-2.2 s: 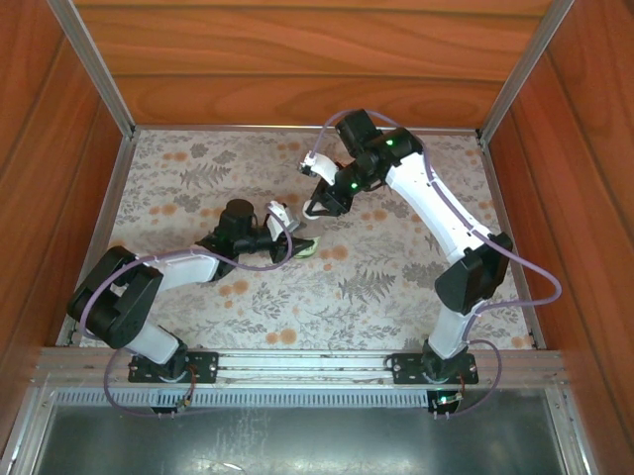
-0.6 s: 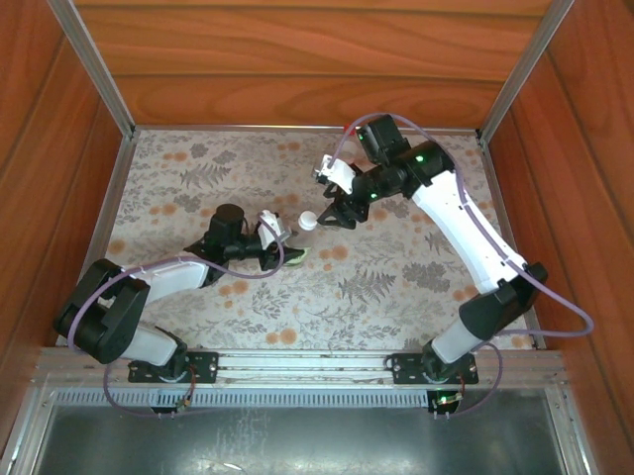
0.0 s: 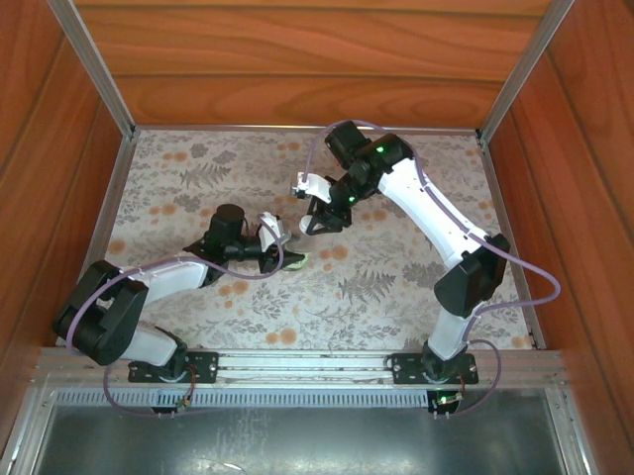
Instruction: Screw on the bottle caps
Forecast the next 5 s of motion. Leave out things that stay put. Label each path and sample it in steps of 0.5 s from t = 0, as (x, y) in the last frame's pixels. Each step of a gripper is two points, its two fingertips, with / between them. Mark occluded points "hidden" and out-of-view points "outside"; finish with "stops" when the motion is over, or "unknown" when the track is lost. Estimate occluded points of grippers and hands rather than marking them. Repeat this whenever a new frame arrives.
robot's left gripper: (300, 240)/(303, 256) (297, 235)/(302, 251) (283, 226)/(291, 242) (285, 225)/(293, 241) (299, 238)/(303, 255) (301, 240)/(305, 257) (301, 239)/(305, 256) (301, 237)/(305, 254) (301, 237)/(305, 254) (299, 235)/(304, 252) (293, 229)/(300, 245)
robot's right gripper: (309, 234)/(310, 218) (308, 228)/(310, 216) (302, 222)/(313, 219) (301, 216)/(323, 216) (317, 230)/(324, 204) (316, 240)/(318, 218) (314, 237)/(316, 224) (313, 240)/(316, 224) (311, 234)/(315, 221) (310, 229)/(317, 219) (309, 226)/(321, 225)

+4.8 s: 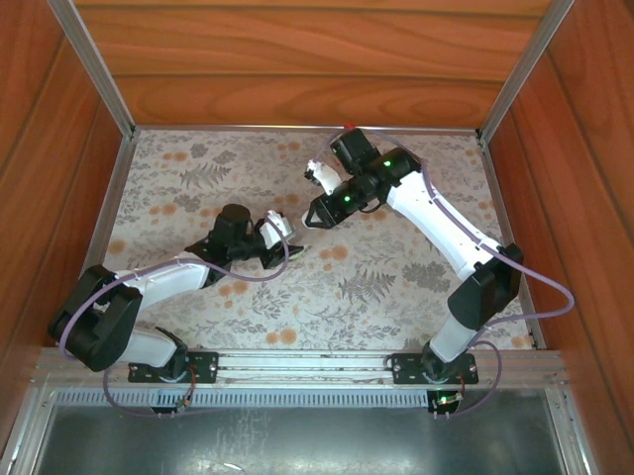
clear bottle with green label: (299, 240) (295, 235) (301, 230) (307, 229) (307, 229) (308, 231) (309, 235) (308, 235) (308, 235) (305, 226) (300, 216)
white bottle cap: (310, 220) (310, 215) (312, 205) (314, 200) (313, 199) (314, 202) (315, 205) (315, 205) (315, 203) (313, 198) (310, 193)
robot's left gripper: (295, 230)/(301, 246) (290, 222)/(299, 238) (297, 221)/(304, 236) (305, 219)/(311, 234) (303, 218)/(310, 232) (306, 224)/(311, 238) (309, 226)/(313, 242) (310, 227)/(314, 243) (310, 226)/(314, 242) (296, 213)/(306, 228) (295, 208)/(306, 223)
robot's right gripper: (308, 224)/(318, 218) (314, 241)/(322, 243) (327, 193)/(338, 195) (311, 188)/(314, 189) (313, 188)/(315, 188) (317, 198)/(329, 193) (316, 212)/(324, 199) (311, 209)/(320, 196) (311, 209)/(317, 200) (305, 204)/(316, 200) (308, 215)/(324, 212)

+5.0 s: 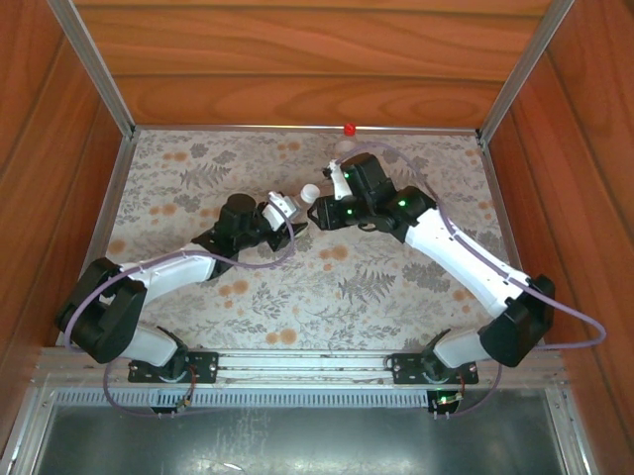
clear bottle with green label: (300, 216) (307, 225) (313, 231) (314, 233) (312, 228) (307, 217) (304, 210) (309, 218) (312, 223) (312, 225) (313, 212)
robot's left gripper: (295, 208)/(306, 223) (310, 219)/(315, 233) (318, 225)/(319, 239) (318, 226)/(319, 241) (318, 227)/(319, 241) (305, 206)/(314, 221) (297, 199)/(310, 213) (310, 211)/(316, 226) (313, 216)/(319, 232) (310, 208)/(321, 238) (270, 214)/(291, 240)
robot's right gripper: (308, 215)/(324, 212) (306, 203)/(323, 194) (304, 197)/(312, 188) (301, 197)/(308, 187) (300, 198)/(305, 190) (299, 186)/(310, 180) (303, 182)/(317, 179) (310, 187)/(330, 175) (305, 201)/(317, 192) (305, 199)/(315, 192) (312, 182)/(324, 175)

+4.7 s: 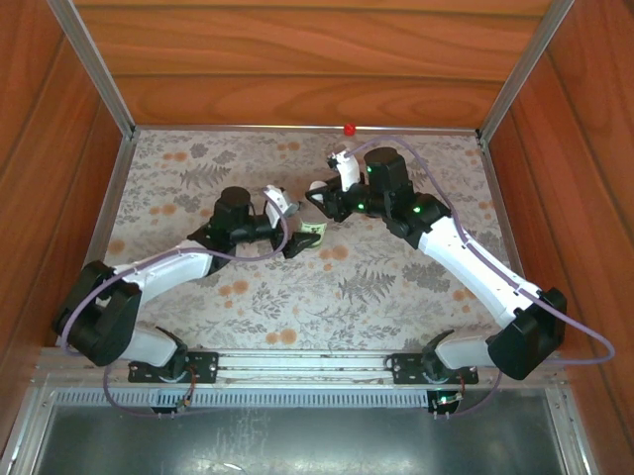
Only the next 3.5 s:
clear bottle with green label: (313, 221) (312, 206) (312, 198) stops
white bottle cap: (318, 190) (315, 180) (313, 174) stops
robot's left gripper: (306, 206)/(319, 237) (261, 220)/(284, 244) (261, 221)/(284, 244) (260, 216)/(284, 238) (199, 189)/(234, 200) (167, 212)/(202, 213) (164, 209)/(199, 208) (164, 209)/(198, 208)
robot's right gripper: (308, 196)/(318, 188) (310, 177)/(323, 172) (304, 176)/(316, 171) (301, 175)/(325, 164) (361, 179)/(397, 174) (406, 209)/(442, 212) (406, 211)/(438, 214) (403, 209)/(435, 211)

